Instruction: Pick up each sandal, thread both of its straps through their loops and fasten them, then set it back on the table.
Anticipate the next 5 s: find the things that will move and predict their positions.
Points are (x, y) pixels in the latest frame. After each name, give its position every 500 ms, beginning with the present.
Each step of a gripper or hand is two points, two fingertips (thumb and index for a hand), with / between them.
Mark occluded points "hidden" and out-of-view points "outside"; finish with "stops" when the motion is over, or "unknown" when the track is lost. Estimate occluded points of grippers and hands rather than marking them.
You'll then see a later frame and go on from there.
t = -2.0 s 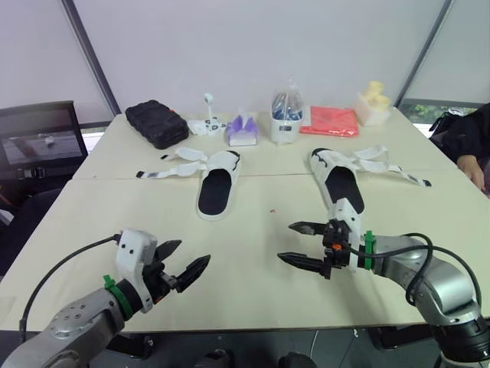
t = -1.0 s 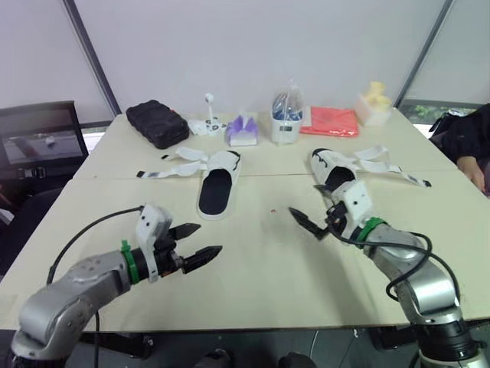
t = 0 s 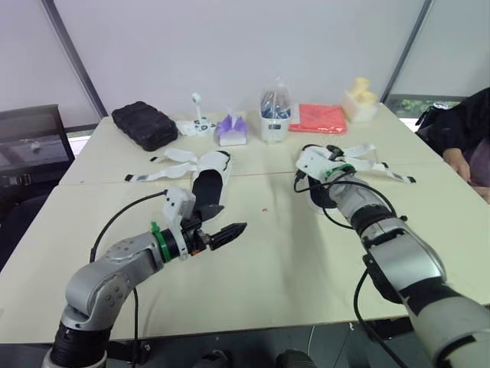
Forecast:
white and black sandal: (326, 177) (312, 190) (301, 213) (301, 264) (281, 264) (277, 263) (277, 263) (279, 263) stops
left gripper: (224, 206)/(247, 223) (220, 208)/(243, 224) (217, 208)/(240, 224) (218, 208)/(240, 223) (217, 211)/(237, 227) (212, 225)/(225, 241) (218, 251)/(225, 259) (230, 265)/(234, 269) (242, 267)/(245, 273) (247, 268)/(249, 274) (247, 268)/(249, 274)
right gripper: (336, 154)/(329, 159) (317, 170)/(316, 174) (302, 195)/(305, 199) (294, 246)/(297, 250) (281, 246)/(285, 252) (306, 219)/(310, 239) (323, 182)/(311, 198) (312, 171)/(301, 183) (285, 180)/(293, 197) (279, 190)/(287, 199) (280, 170)/(282, 173)

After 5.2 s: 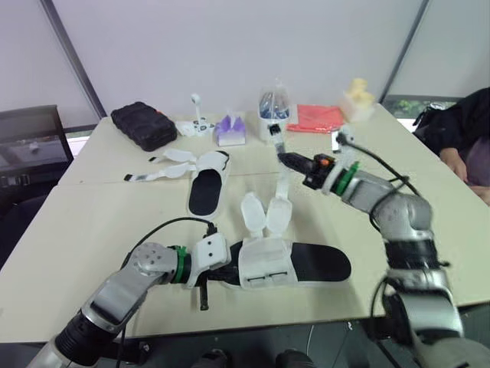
right gripper: (278, 155)/(279, 158) (270, 242)/(275, 251) (282, 264)/(282, 280) (294, 285)/(289, 308) (300, 301)/(291, 328) (282, 298)/(277, 310) (279, 278)/(277, 280) (291, 247)/(289, 250) (289, 245)/(287, 247) (287, 247)/(285, 249) (284, 249)/(283, 252)

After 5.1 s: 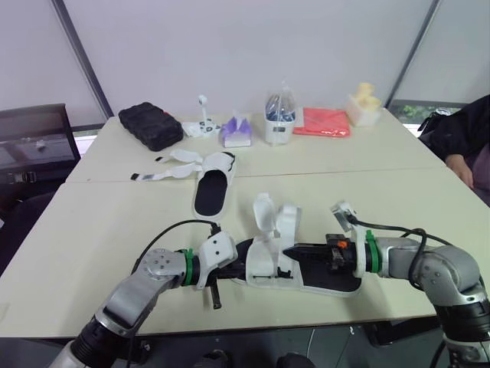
white and black sandal: (292, 264) (292, 265) (296, 263) (299, 263) stops
left gripper: (256, 268)/(259, 274) (257, 268)/(260, 274) (261, 271)/(263, 277) (265, 271)/(267, 278) stops
right gripper: (284, 250)/(283, 252) (284, 264)/(283, 265) (308, 241)/(300, 260) (312, 290)/(304, 310) (305, 284)/(294, 299) (292, 288)/(289, 292) (307, 337)/(307, 343) (296, 265)/(297, 270) (289, 240)/(289, 243) (287, 216)/(283, 218) (294, 203)/(287, 208)
human hand: (472, 183)/(470, 188) (474, 184)/(472, 189) (475, 184)/(472, 189) (479, 188)/(477, 192) stops

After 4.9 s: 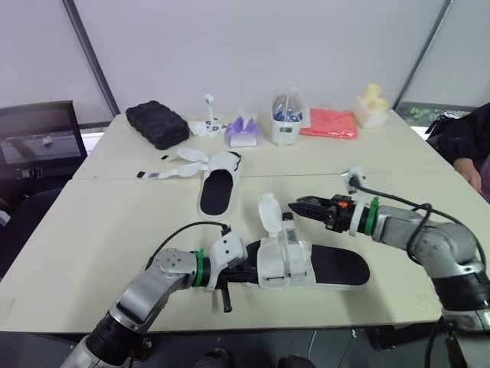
right gripper: (296, 200)/(288, 205) (286, 215)/(283, 219) (289, 212)/(288, 215) (288, 225)/(286, 228) (292, 227)/(286, 230) (296, 228)/(286, 232) (292, 226)/(281, 230) (276, 219)/(269, 222) (261, 212)/(257, 214) (258, 202)/(256, 203) (265, 189)/(263, 191)

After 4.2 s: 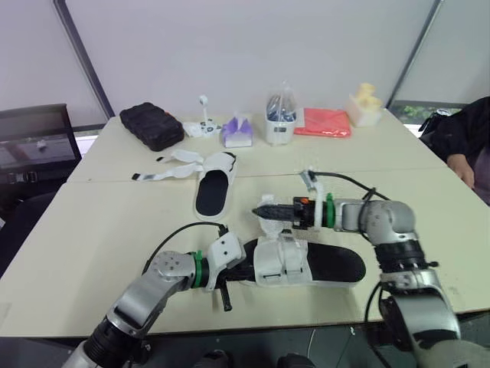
right gripper: (254, 209)/(252, 211) (261, 197)/(259, 198) (268, 184)/(265, 186) (276, 207)/(274, 209) (252, 196)/(250, 198) (243, 178)/(249, 188) (247, 184)/(252, 190) (250, 210)/(252, 219) (253, 222)/(263, 253) (292, 210)/(288, 244) (340, 194)/(318, 223)

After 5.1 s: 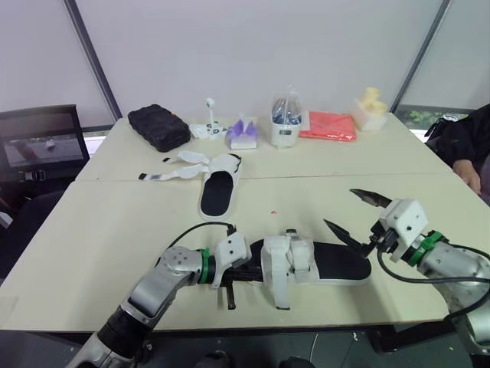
right gripper: (350, 190)/(324, 219) (326, 228)/(306, 253) (302, 265)/(289, 288) (284, 278)/(276, 294) (274, 253)/(271, 257) (275, 248)/(272, 250) (278, 248)/(275, 250) (280, 248)/(278, 251) (280, 251)/(279, 254) (279, 255)/(280, 256) (279, 258)/(281, 259)
human hand: (480, 189)/(477, 194) (479, 187)/(475, 192) (478, 185)/(474, 190) (478, 184)/(470, 185) (478, 183)/(460, 175) (481, 181)/(459, 173) (483, 178)/(460, 174) (486, 175)/(461, 174) (484, 176)/(460, 173) (482, 176)/(459, 173) (480, 177)/(459, 172)

